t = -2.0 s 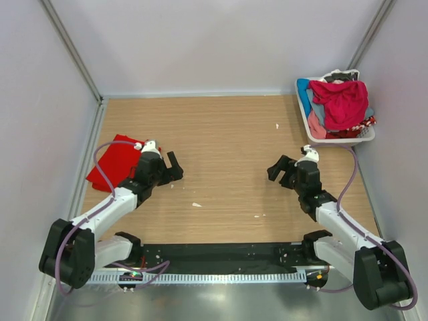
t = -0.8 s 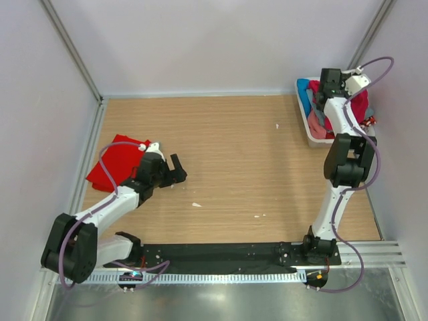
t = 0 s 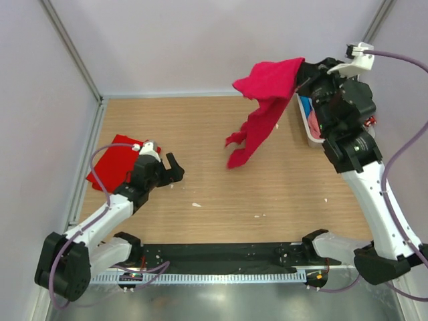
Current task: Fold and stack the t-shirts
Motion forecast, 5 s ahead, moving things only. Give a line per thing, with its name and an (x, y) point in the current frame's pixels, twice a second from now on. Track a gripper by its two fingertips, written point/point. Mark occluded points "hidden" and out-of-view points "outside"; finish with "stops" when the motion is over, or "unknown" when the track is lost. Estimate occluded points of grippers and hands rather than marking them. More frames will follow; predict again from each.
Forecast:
crimson t-shirt: (265, 104) (244, 215) (243, 216) (243, 216) (243, 215) (243, 214) (243, 214) (233, 179) (220, 135) (222, 178) (221, 178)
robot's left gripper: (163, 175)/(183, 170) (160, 174)/(180, 169) (161, 175)/(181, 169) (184, 186)/(202, 187) (193, 213)/(205, 214) (198, 230)/(205, 229) (202, 231)/(208, 231) (202, 200)/(202, 200) (171, 143)/(171, 143) (171, 171)/(171, 171) (162, 168)/(162, 168)
robot's right gripper: (300, 62)/(301, 62) (283, 139)/(306, 147) (255, 174)/(272, 175) (253, 180)/(255, 180) (263, 175)/(264, 175) (266, 180)/(267, 180) (267, 180)/(267, 180) (266, 177)/(266, 177) (262, 159)/(271, 161) (263, 186)/(279, 192) (249, 159)/(260, 159)

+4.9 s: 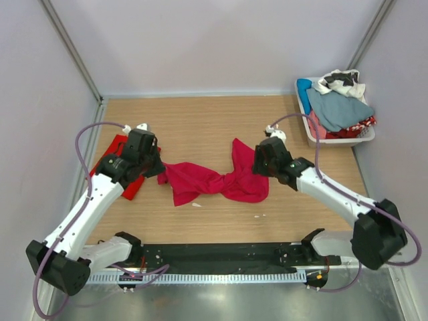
robot's left gripper: (164, 168)/(164, 168) (150, 162)/(151, 162) (146, 162)/(146, 162) (146, 161)/(146, 161) (147, 163)/(147, 163) (147, 165)/(147, 165) (147, 166)/(147, 165) (156, 177)/(156, 177) (152, 179)/(163, 175) (144, 187)/(152, 183) (146, 200)/(154, 195)
robot's right gripper: (253, 168)/(264, 168) (245, 164)/(261, 163) (266, 176)/(266, 176) (271, 178)/(286, 184) (261, 143)/(272, 145) (254, 142)/(265, 143) (259, 146)/(259, 146) (288, 155)/(288, 155) (289, 157)/(289, 157) (287, 157)/(287, 157) (285, 157)/(285, 157)

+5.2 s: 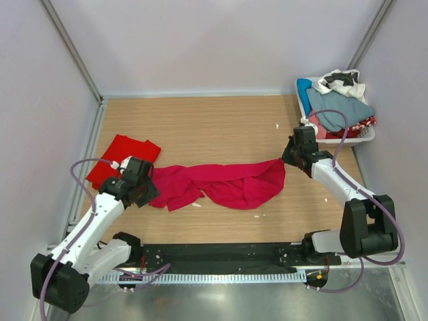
crimson t-shirt: (219, 185) (219, 185) (218, 181) (211, 159) (186, 156) (206, 178) (222, 107) (208, 117) (221, 141) (222, 153) (215, 164)
robot's left gripper: (149, 199)/(157, 194) (147, 198)/(154, 194) (153, 193)/(153, 193) (149, 109)/(149, 109) (34, 127)/(34, 127) (96, 74)/(96, 74) (144, 40)/(144, 40) (138, 59)/(138, 58) (172, 159)/(172, 159) (156, 129)/(156, 129) (73, 119)/(73, 119)
robot's right gripper: (284, 157)/(284, 157) (283, 157)/(283, 157) (283, 157)/(283, 157) (287, 109)/(287, 109) (365, 115)/(365, 115) (353, 95)/(353, 95) (308, 62)/(308, 62) (318, 75)/(318, 75) (295, 158)/(295, 158) (314, 136)/(314, 136) (359, 114)/(359, 114)

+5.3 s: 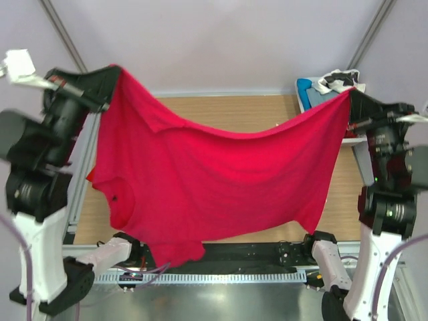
crimson t-shirt: (211, 172) (231, 105) (239, 71) (239, 114) (238, 126) (234, 135) (233, 146) (231, 151) (232, 144) (233, 141) (233, 140)
robot's left gripper: (120, 64)/(120, 64) (152, 24)/(152, 24) (154, 15)/(154, 15) (187, 126)/(187, 126) (181, 155)/(181, 155) (176, 177)/(176, 177) (171, 190)/(171, 190) (167, 196)/(167, 196) (170, 167)/(170, 167) (177, 148)/(177, 148) (177, 136)/(177, 136)
robot's right gripper: (354, 88)/(354, 88) (336, 40)/(336, 40) (343, 35)/(343, 35) (308, 122)/(308, 122) (300, 156)/(300, 156) (309, 169)/(309, 169) (314, 184)/(314, 184) (314, 186)/(314, 186) (315, 176)/(315, 176) (316, 164)/(316, 164) (313, 162)/(313, 162)

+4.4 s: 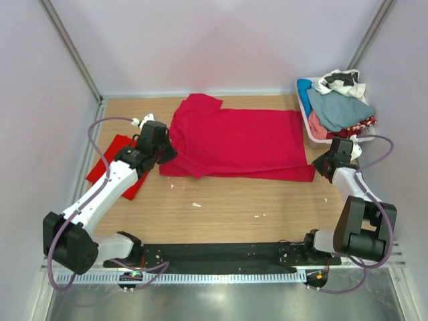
robot's left gripper: (176, 152)/(176, 152) (177, 138)/(177, 138) (172, 132)/(172, 132) (173, 128)/(173, 128) (176, 124)/(176, 124) (172, 126)/(185, 120) (163, 145)/(177, 138) (164, 173)/(173, 169) (162, 175)/(171, 170) (162, 177)/(170, 172) (163, 170)/(171, 164)
robot's right gripper: (316, 165)/(316, 165) (313, 162)/(313, 162) (312, 151)/(312, 151) (308, 150)/(308, 150) (306, 150)/(307, 150) (303, 143)/(312, 151) (306, 160)/(315, 168) (304, 171)/(310, 177) (306, 167)/(306, 168) (308, 169)/(309, 169) (309, 170)/(309, 170)

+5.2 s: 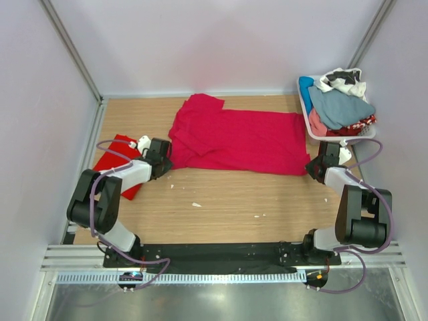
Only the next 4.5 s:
crimson t-shirt: (235, 138) (237, 141) (234, 146) (230, 165) (229, 172) stops
robot's left gripper: (163, 169)/(167, 165) (158, 163)/(158, 163) (152, 157)/(152, 157) (149, 203)/(149, 203) (143, 215)/(153, 204) (142, 212)/(152, 202) (151, 206)/(156, 202) (154, 206)/(154, 206) (152, 210)/(152, 210) (152, 213)/(152, 213)
robot's right gripper: (309, 170)/(309, 170) (312, 174)/(312, 174) (320, 158)/(320, 159) (316, 197)/(316, 198) (317, 196)/(326, 214) (266, 164)/(275, 169) (208, 163)/(216, 163) (195, 173)/(202, 172) (192, 181)/(197, 180) (195, 179)/(196, 178)

